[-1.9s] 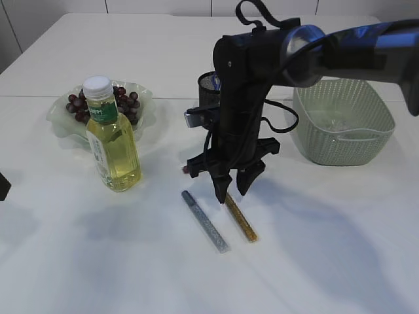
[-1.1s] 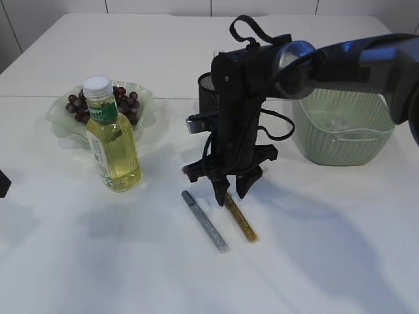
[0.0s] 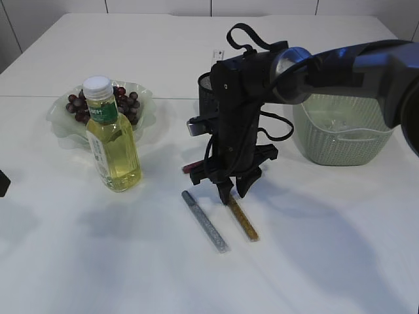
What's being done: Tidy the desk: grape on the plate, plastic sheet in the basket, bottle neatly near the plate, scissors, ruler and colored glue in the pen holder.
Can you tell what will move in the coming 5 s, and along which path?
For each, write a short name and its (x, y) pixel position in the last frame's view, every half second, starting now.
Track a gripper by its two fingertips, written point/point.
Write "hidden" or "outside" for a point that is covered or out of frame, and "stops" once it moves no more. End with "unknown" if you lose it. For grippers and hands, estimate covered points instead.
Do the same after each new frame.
gold glitter glue pen: (237, 211) (237, 211) (235, 182) (227, 111) (219, 40) (213, 53) (210, 82) (209, 94) (209, 94) hidden hidden
robot's right gripper: (224, 199)/(239, 193) (227, 203)/(239, 199) (228, 196)/(233, 194) (210, 90)/(215, 90) (220, 14)/(224, 14) (209, 39)/(212, 38) (202, 54)/(213, 51) (226, 43)/(241, 43) (200, 70)/(219, 67) (186, 150)/(205, 143) (186, 199)/(205, 191)

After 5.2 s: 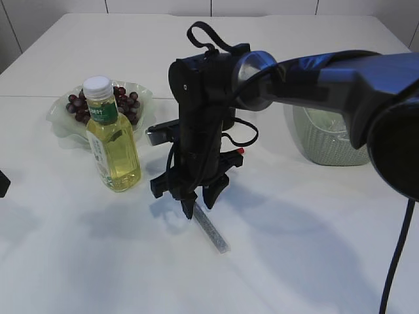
silver glitter glue pen: (205, 222) (205, 222) (204, 194) (202, 146) (205, 97) (216, 48) (219, 43) (212, 84) (210, 97) stops
robot's left gripper: outside/(2, 189) outside/(4, 184) outside/(4, 183) outside/(4, 183) outside/(4, 183) outside/(13, 180) stops
robot's right gripper: (188, 212)/(207, 203) (190, 220)/(209, 211) (195, 218)/(203, 214) (183, 186)/(189, 185) (218, 84)/(223, 85) (218, 29)/(222, 31) (218, 39)/(222, 39) (206, 47)/(218, 46) (235, 53)/(251, 55) (221, 42)/(243, 48) (209, 61)/(230, 74)

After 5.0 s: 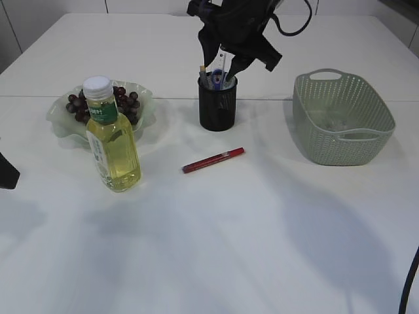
red glitter glue pen: (213, 160) (213, 160) (213, 160) (213, 160) (214, 160) (215, 162) (214, 162) (208, 144) (231, 99) (228, 58) (217, 31)
robot's right gripper: (210, 63)/(230, 76) (212, 98)/(225, 113) (213, 129)/(224, 142) (213, 146)/(224, 160) (217, 153)/(227, 166) (217, 156)/(224, 165) (218, 159)/(221, 162) (205, 145)/(211, 148) (235, 90)/(242, 93) (227, 58)/(234, 61) (216, 16)/(222, 17)

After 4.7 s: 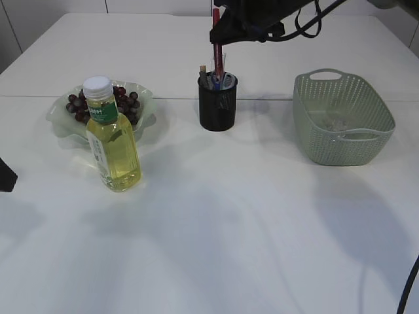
red glitter glue pen: (217, 43) (217, 24) (210, 43) (212, 78) (216, 97) stops
robot's left gripper: outside/(10, 183) outside/(9, 187) outside/(9, 187) outside/(9, 187) outside/(9, 187) outside/(10, 186) outside/(5, 180) outside outside stops
robot's right gripper: (216, 37)/(222, 39) (215, 12)/(220, 12) (206, 50)/(210, 48) (207, 50)/(213, 47) (211, 45)/(225, 41) (290, 17)/(310, 16) (367, 17)/(392, 13) outside outside stops

